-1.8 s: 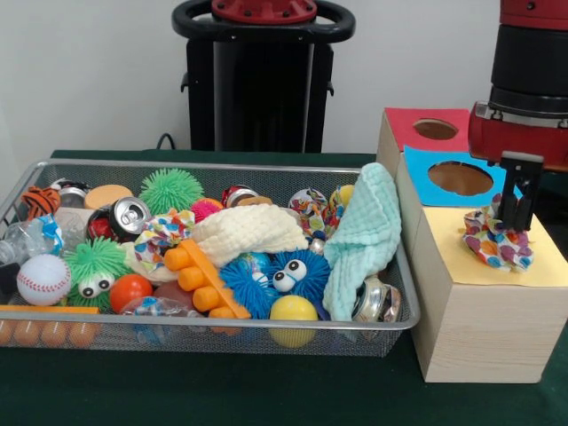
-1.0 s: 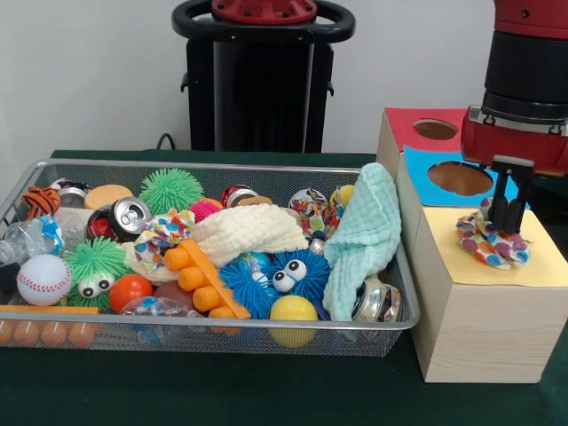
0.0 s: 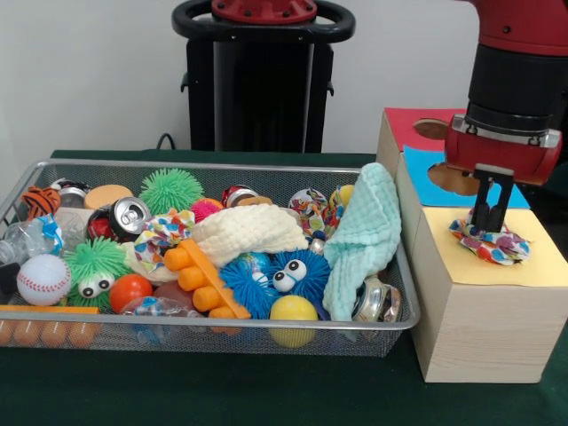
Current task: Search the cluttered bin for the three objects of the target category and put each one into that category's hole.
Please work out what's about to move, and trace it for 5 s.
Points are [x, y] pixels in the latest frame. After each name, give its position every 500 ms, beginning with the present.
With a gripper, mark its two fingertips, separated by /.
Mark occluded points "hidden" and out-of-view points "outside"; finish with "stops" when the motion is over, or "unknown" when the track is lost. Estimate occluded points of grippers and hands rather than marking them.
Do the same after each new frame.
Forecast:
gripper: [476, 233]/[476, 233] [470, 243]/[470, 243] [472, 249]/[472, 249] [461, 274]/[461, 274] [455, 297]/[455, 297] [460, 299]/[456, 298] [465, 301]/[455, 298] [466, 299]/[456, 297] [473, 284]/[461, 281] [494, 243]/[472, 238] [506, 226]/[469, 218]

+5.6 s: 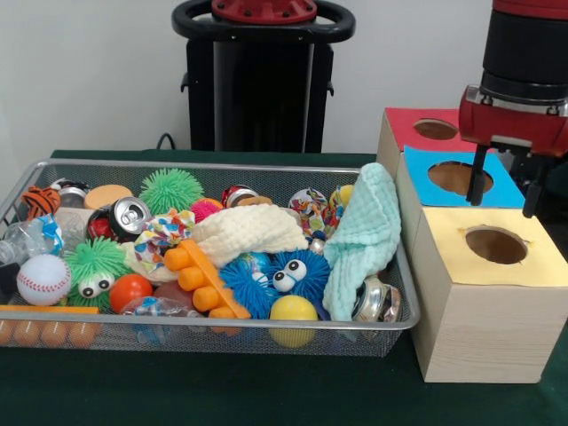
gripper: [514, 213]/[473, 204] [500, 186]/[459, 178] [443, 164]/[402, 154] [370, 157]/[333, 145] [331, 164]/[299, 152] [343, 170]/[311, 159] [357, 170]/[325, 159] [366, 164]/[334, 154] [377, 169]/[344, 161] [387, 182]/[356, 176] [387, 174]/[357, 168]

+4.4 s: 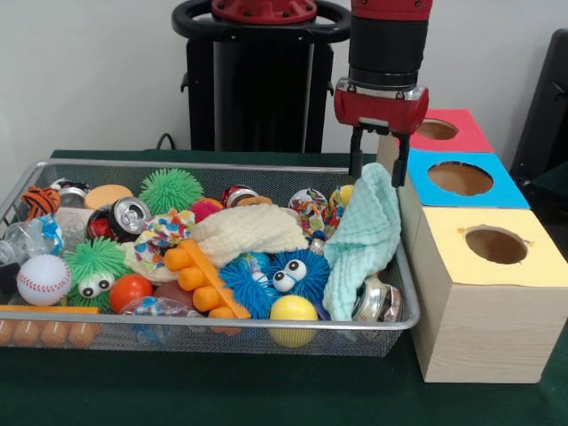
gripper: [387, 182]/[355, 176] [387, 174]/[358, 168] [383, 177]/[354, 171] [380, 169]/[353, 163] [382, 155]/[354, 149] [382, 145]/[354, 138] [385, 151]/[356, 144] [384, 153]/[355, 146] [372, 158]/[344, 151] [368, 162]/[339, 155] [367, 161]/[338, 154]

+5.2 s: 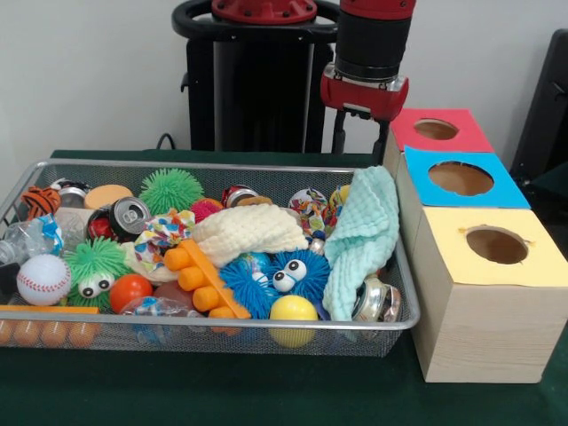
gripper: [366, 161]/[337, 154] [360, 160]/[331, 153] [343, 162]/[315, 155] [328, 165]/[300, 157] [331, 172]/[304, 165] [340, 184]/[313, 178] [326, 208]/[299, 203] [320, 212]/[293, 207] [320, 212]/[293, 207] [304, 209]/[304, 209] [303, 208]/[303, 208]

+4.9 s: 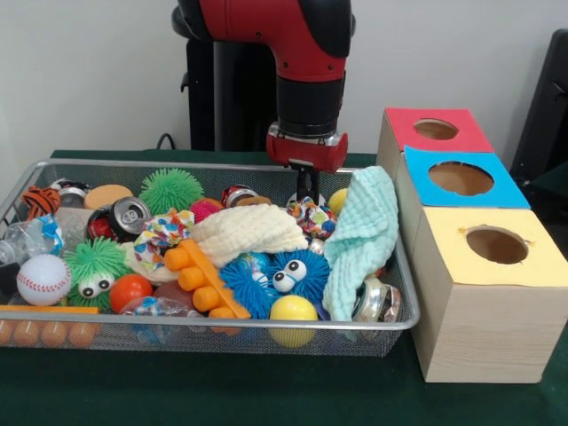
crumpled polka-dot paper: [311, 218] [313, 219] [321, 221] [326, 221] [328, 219] [324, 215] [319, 213] stops
gripper: [303, 209]/[303, 209] [305, 207]/[305, 207] [323, 201]/[323, 201] [334, 199]/[334, 199] [342, 196]/[342, 196] [342, 183]/[342, 183] [342, 163]/[342, 163] [342, 153]/[342, 153] [347, 159]/[327, 156] [345, 162]/[313, 157] [347, 163]/[315, 158]

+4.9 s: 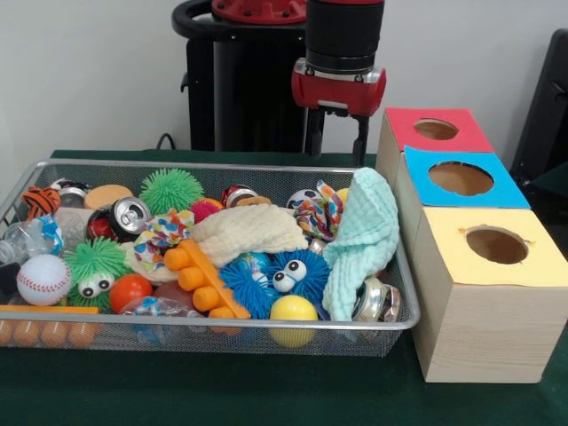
gripper: [347, 163]/[315, 158] [350, 170]/[317, 164] [352, 174]/[318, 169] [353, 176]/[319, 171] [360, 175]/[325, 170] [367, 173]/[331, 168] [371, 172]/[336, 168] [371, 172]/[336, 168] [371, 172]/[336, 168] [375, 172]/[339, 167] [382, 171]/[347, 167]

